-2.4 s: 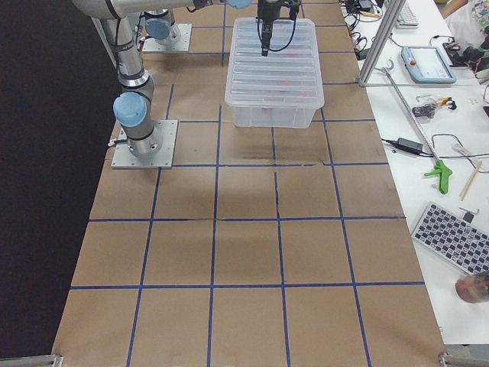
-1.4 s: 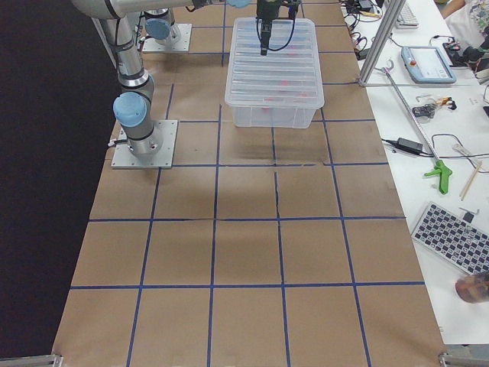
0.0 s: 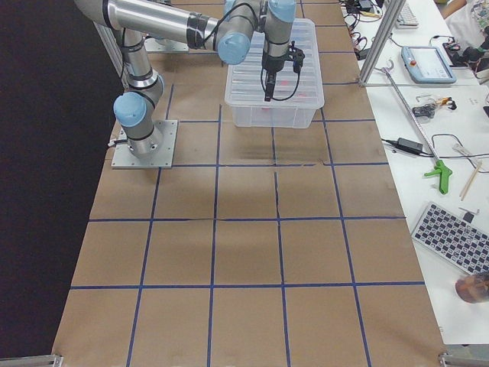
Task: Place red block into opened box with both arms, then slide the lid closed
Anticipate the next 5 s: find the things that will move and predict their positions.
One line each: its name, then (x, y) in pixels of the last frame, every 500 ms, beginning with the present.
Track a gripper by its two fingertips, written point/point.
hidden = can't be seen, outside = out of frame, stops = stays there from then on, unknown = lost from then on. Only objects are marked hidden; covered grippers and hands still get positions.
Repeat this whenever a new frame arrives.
clear plastic box lid: (274, 61) (274, 61) (274, 61) (274, 64) (275, 69) (275, 73) (275, 80) (274, 86) (274, 90) stops
robot's right gripper: (269, 83)/(267, 100) (269, 94)/(268, 111) (267, 100)/(266, 116) (266, 105)/(265, 120) (267, 110)/(268, 126) (267, 118)/(268, 135) (266, 126)/(267, 143) (265, 133)/(267, 151) (264, 138)/(265, 157) (267, 133)/(268, 151) (278, 89)/(279, 106)

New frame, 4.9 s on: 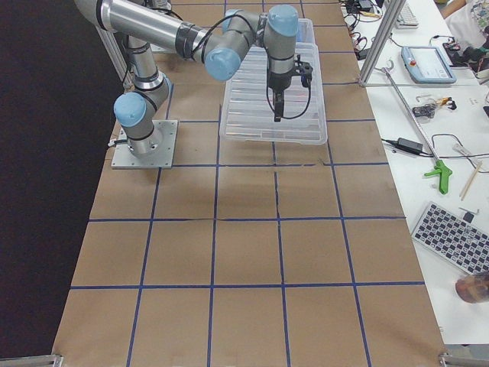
robot's left gripper: outside outside outside (275, 9)/(259, 9) (277, 15)/(262, 16) (278, 23)/(263, 23) (279, 29)/(264, 29) (277, 32)/(265, 32) (275, 31)/(269, 31) (275, 19)/(269, 20) (273, 3)/(266, 3)
robot's right gripper: (277, 100)/(278, 118) (274, 49)/(275, 64) (269, 40)/(269, 55) stops

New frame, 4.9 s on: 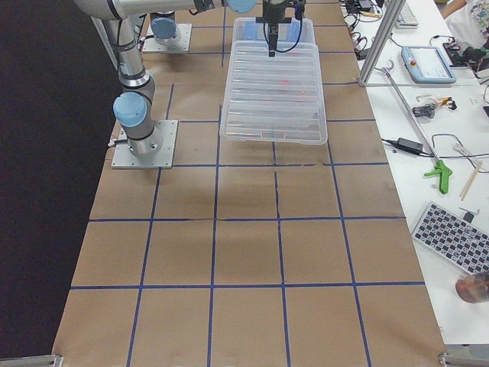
robot's left gripper: (273, 5)/(267, 5) (271, 4)/(265, 4) (273, 19)/(267, 19) (273, 28)/(266, 28) (271, 43)/(265, 43) (271, 51)/(265, 51) (272, 53)/(266, 54) (277, 50)/(263, 51) (278, 36)/(263, 37) (280, 12)/(264, 13) outside/(266, 5)
robot's right gripper: (272, 41)/(271, 57) (272, 41)/(271, 57) (272, 42)/(271, 57) (272, 42)/(271, 57) (272, 42)/(271, 57) (271, 42)/(271, 57) (271, 42)/(271, 57) (271, 42)/(271, 58) (273, 46)/(274, 61) (278, 75)/(281, 93) (273, 122)/(275, 141)

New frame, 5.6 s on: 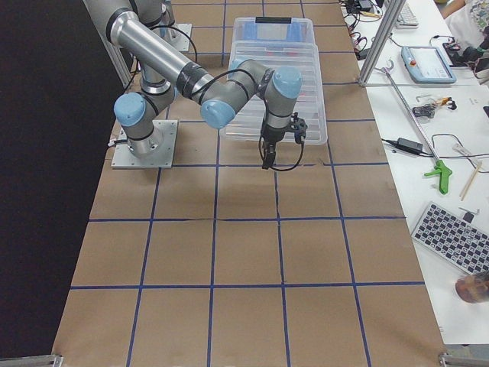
clear plastic box lid: (274, 93) (274, 93) (274, 91) (274, 87) (274, 82) (274, 77) (274, 71) (274, 67) (274, 64) stops
robot's right gripper: (263, 151)/(262, 171) (260, 150)/(259, 169) (264, 142)/(262, 162) (262, 137)/(262, 157) (260, 133)/(260, 152) (261, 126)/(262, 145) (259, 120)/(261, 139) (259, 116)/(261, 134) (258, 113)/(261, 131) (259, 109)/(261, 128) (263, 104)/(267, 122)

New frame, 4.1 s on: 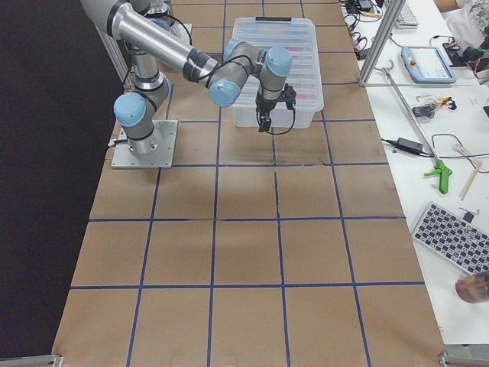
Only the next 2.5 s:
robot's right gripper: (258, 112)/(261, 131) (259, 109)/(262, 128) (264, 102)/(268, 121) (267, 66)/(269, 84) (262, 39)/(261, 55) (261, 38)/(260, 54)

